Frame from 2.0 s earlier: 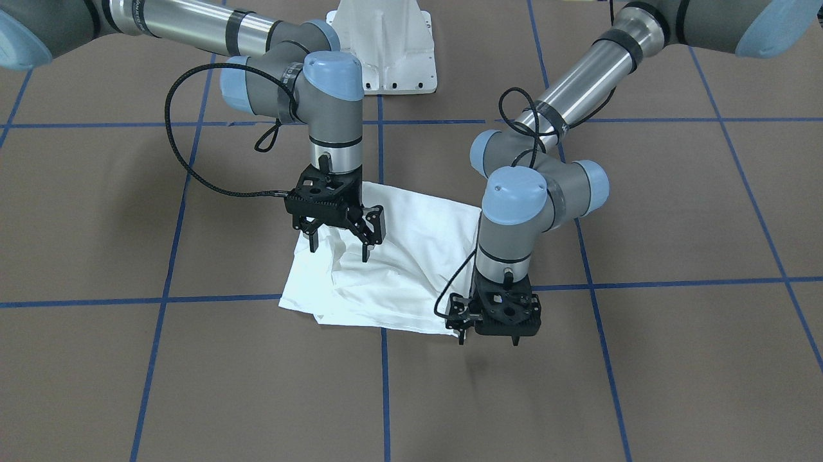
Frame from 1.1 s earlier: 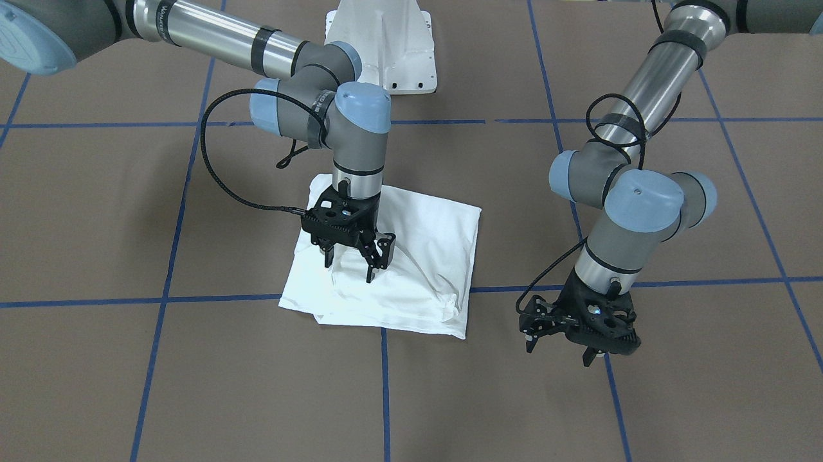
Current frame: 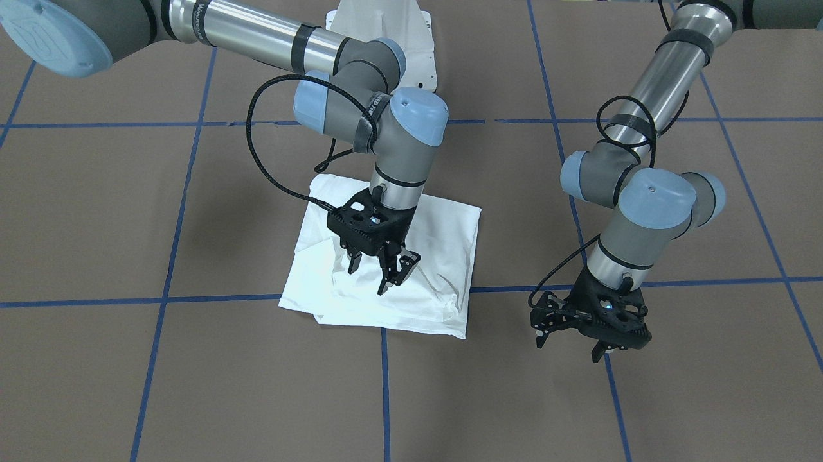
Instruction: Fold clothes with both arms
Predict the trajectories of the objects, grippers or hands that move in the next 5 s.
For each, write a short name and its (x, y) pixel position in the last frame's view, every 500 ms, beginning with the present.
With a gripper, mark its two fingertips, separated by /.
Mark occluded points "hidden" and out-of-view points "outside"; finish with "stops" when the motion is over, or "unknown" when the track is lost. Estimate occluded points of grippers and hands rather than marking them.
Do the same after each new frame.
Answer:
white folded garment: (383, 259) (383, 259) (383, 259) (379, 262) (372, 267) (364, 272) stops
robot's left gripper: (591, 358)/(540, 344) (590, 357)/(540, 344) (589, 357)/(539, 344) (589, 357)/(538, 343) (588, 356)/(537, 343) (587, 356)/(536, 343) (588, 356)/(538, 341) (587, 355)/(537, 341) (587, 353)/(536, 339) (583, 351)/(533, 337) (587, 327)/(538, 311)
robot's right gripper: (379, 291)/(354, 273) (366, 298)/(336, 272) (356, 299)/(329, 273) (335, 295)/(333, 294) (305, 311)/(304, 310) (306, 324)/(294, 316) (377, 300)/(336, 279) (379, 280)/(337, 260) (328, 320)/(286, 297) (285, 360)/(238, 339) (297, 344)/(243, 333)

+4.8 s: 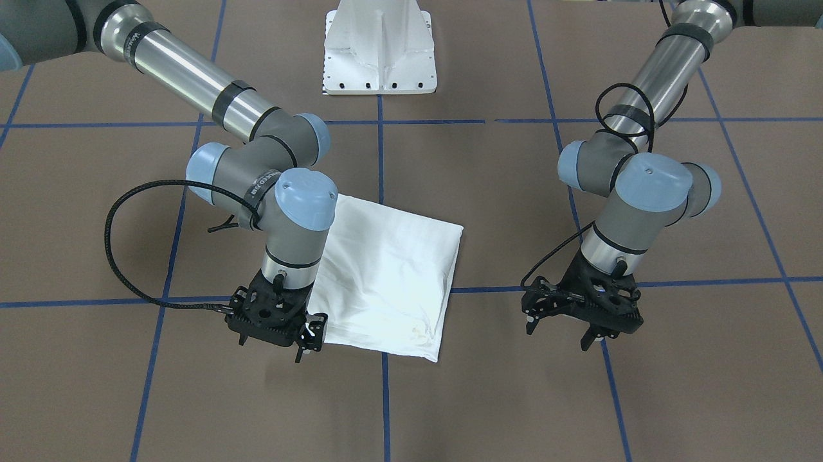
robot's left gripper: (580, 346)/(530, 330) (605, 299)/(555, 282) (714, 246)/(656, 226) outside/(780, 179) outside/(817, 136) outside/(821, 123) outside/(818, 118) outside/(821, 118) outside stops
robot's right gripper: (294, 359)/(244, 343) (255, 317)/(196, 313) (88, 253)/(14, 259) outside outside outside outside outside outside outside outside

